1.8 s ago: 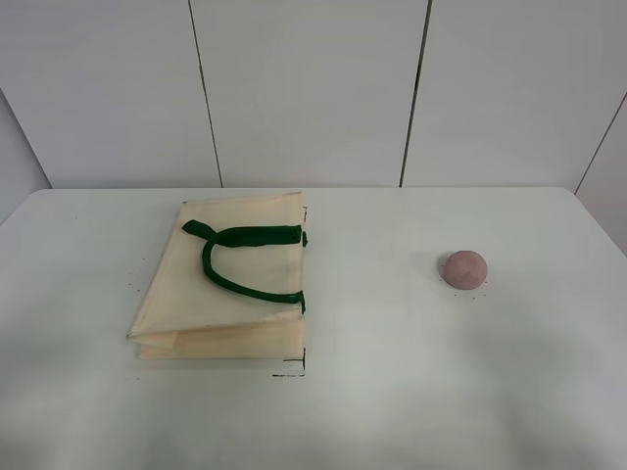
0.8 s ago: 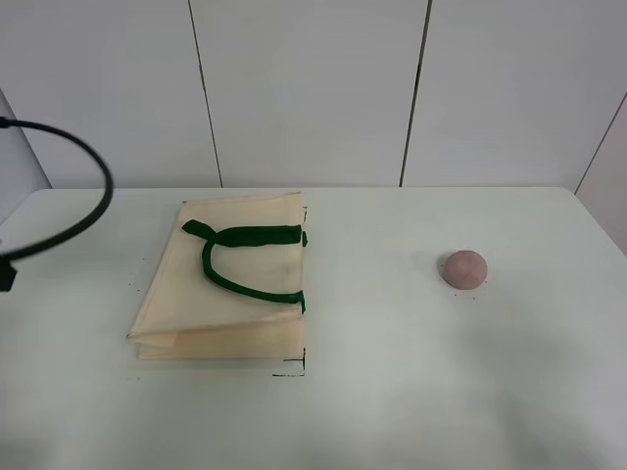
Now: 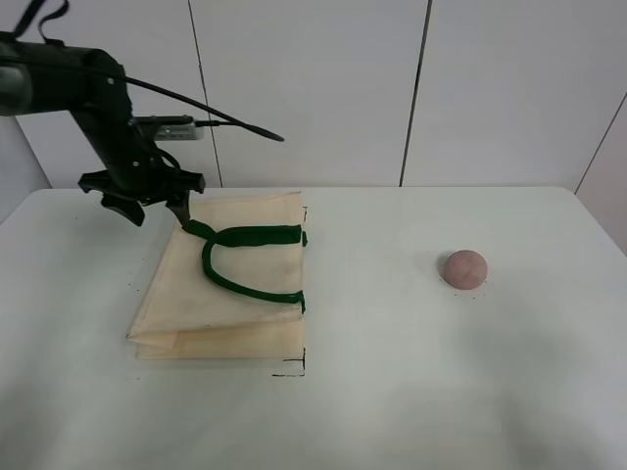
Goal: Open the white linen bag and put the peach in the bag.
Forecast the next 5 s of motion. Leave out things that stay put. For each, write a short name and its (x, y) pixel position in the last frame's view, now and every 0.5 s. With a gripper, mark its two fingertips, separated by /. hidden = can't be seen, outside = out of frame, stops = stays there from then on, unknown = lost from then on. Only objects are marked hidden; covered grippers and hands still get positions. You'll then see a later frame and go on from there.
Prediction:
white linen bag with green handles: (227, 278) (227, 278) (227, 278) (222, 279) (217, 272) (214, 257) (218, 250) stops
pink peach: (464, 269) (464, 269) (464, 269) (464, 269) (464, 269) (464, 269) (464, 269) (464, 269) (464, 269) (465, 269) (461, 251)
left gripper: (139, 225)/(186, 225) (173, 249)/(216, 250) (192, 267)/(227, 267) (195, 261)/(211, 262) (187, 172)/(195, 173) (175, 94)/(184, 96) (168, 78)/(178, 80) stops
right gripper: outside outside outside outside outside outside outside (501, 244)/(569, 242) (470, 260)/(531, 256) (445, 276)/(493, 270) (454, 256)/(476, 249)

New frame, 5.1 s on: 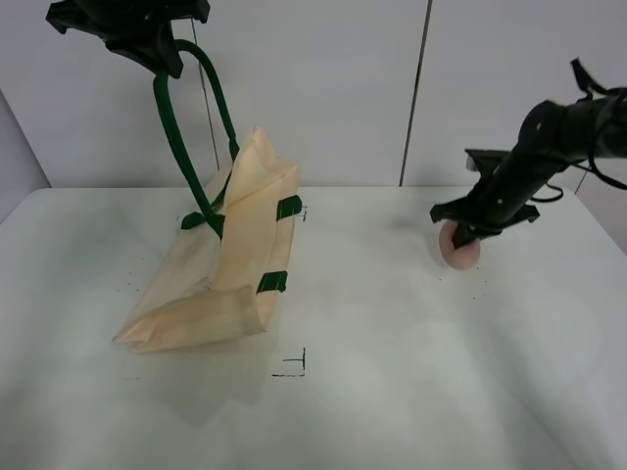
white linen bag with green handles: (218, 250) (219, 243) (221, 243) (228, 246) (227, 244) (227, 244) (227, 244) (227, 244) (227, 244) (229, 246) (233, 251)
pink peach: (459, 245) (350, 151) (253, 214) (231, 256) (217, 259) (216, 259) (216, 259) (216, 259) (216, 259) (217, 261) (221, 264)
left gripper: (168, 76)/(177, 78) (159, 60)/(168, 62) (157, 58)/(167, 60) (158, 59)/(167, 61) (157, 59)/(167, 61) (157, 59)/(167, 61) (157, 59)/(167, 61) (157, 59)/(167, 61) (158, 59)/(168, 61) (159, 66)/(169, 68) (161, 81)/(171, 83)
right gripper: (456, 248)/(472, 241) (346, 155)/(366, 148) (248, 215)/(271, 206) (224, 228)/(276, 216) (311, 210)/(366, 191) (413, 197)/(472, 189) (468, 203)/(534, 199) (531, 272)/(616, 264) outside outside outside

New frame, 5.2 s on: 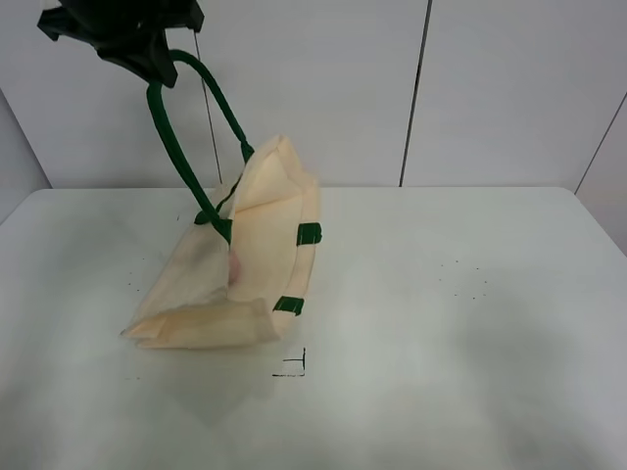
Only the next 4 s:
white linen bag with green handles: (234, 253) (236, 275) (237, 283) stops
left gripper: (162, 85)/(171, 87) (191, 177)/(204, 178) (188, 219)/(223, 219) (122, 218)/(168, 220) (60, 219)/(113, 217) outside outside outside outside

